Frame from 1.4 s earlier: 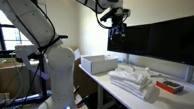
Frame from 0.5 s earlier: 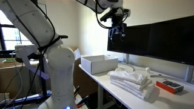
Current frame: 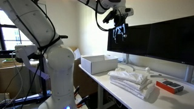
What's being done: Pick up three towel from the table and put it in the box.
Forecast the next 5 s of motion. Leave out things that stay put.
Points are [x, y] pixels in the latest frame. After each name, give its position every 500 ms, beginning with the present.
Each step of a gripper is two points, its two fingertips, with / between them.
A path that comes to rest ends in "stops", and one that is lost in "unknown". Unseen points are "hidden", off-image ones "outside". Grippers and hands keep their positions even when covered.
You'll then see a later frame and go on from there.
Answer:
gripper: [125, 41]/[118, 43] [124, 45]/[121, 45] [129, 51]/[129, 48] [134, 58]/[138, 53] [135, 65]/[141, 59] [130, 73]/[137, 68] [132, 78]/[139, 73] [132, 85]/[139, 79] [135, 84]/[140, 78] [140, 83]/[144, 75] [141, 84]/[144, 76]

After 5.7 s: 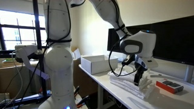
folded white towel: [127, 76] [127, 75] [128, 74] [128, 72] [127, 69] [124, 65] [122, 61] [122, 54] [122, 48] [117, 44] [110, 44]
gripper: [137, 85]/[140, 78] [133, 80]/[137, 74] [134, 78]/[136, 72] [136, 76]/[137, 72] [132, 66]/[132, 65] [127, 60]/[127, 59] [125, 54]/[126, 53] [125, 46]/[125, 45] [124, 38]/[124, 38] [119, 36]/[118, 36] [111, 37]/[111, 37]

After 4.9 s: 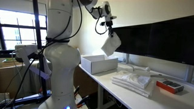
folded white towel: [111, 44] [102, 44] [98, 50] [97, 54] [96, 56] [97, 58] [98, 60] [100, 62] [101, 64] [101, 64] hidden
gripper: [113, 37]/[112, 37] [104, 37]/[103, 37] [100, 42]/[99, 42] [99, 47]/[99, 47] [98, 48]/[97, 48] [99, 51]/[99, 50] [101, 54]/[101, 54] [103, 57]/[103, 57] [105, 59]/[105, 59] [106, 60]/[105, 60] [108, 58]/[108, 58]

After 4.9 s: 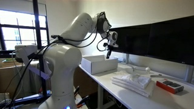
gripper: [108, 59]/[107, 59] [107, 57]/[106, 57] [106, 59]/[105, 59] [107, 62]/[106, 61] [107, 65]/[105, 65] [107, 67]/[106, 67] [108, 64]/[106, 64] [110, 53]/[109, 53] [114, 46]/[113, 45] [117, 43]/[118, 42] [127, 44]/[129, 41]

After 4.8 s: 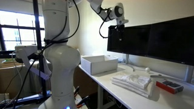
gripper: [122, 42]/[124, 41] [136, 48]/[137, 44] [143, 57]/[144, 52] [143, 60]/[144, 54] [140, 68]/[142, 61] [137, 74]/[139, 68] [136, 79]/[139, 71] [135, 84]/[139, 76] [135, 88]/[139, 80] [139, 87]/[142, 79] [140, 85]/[142, 77]

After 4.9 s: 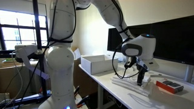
folded white towel: [132, 79] [132, 78] [132, 78] [132, 78] [131, 77] [131, 76] [130, 74] [130, 73] [129, 72] [127, 67] [124, 62]
stack of white towels: [133, 84] [133, 83] [132, 83] [132, 83] [132, 82] [131, 81] [131, 79] stops
gripper: [139, 85]/[142, 78] [141, 85]/[143, 77] [143, 86]/[145, 78] [140, 86]/[142, 78] [138, 84]/[140, 76] [138, 81]/[139, 75] [138, 77]/[139, 75] [138, 77]/[139, 76] [137, 74]/[137, 73] [131, 63]/[131, 62] [126, 55]/[126, 54]

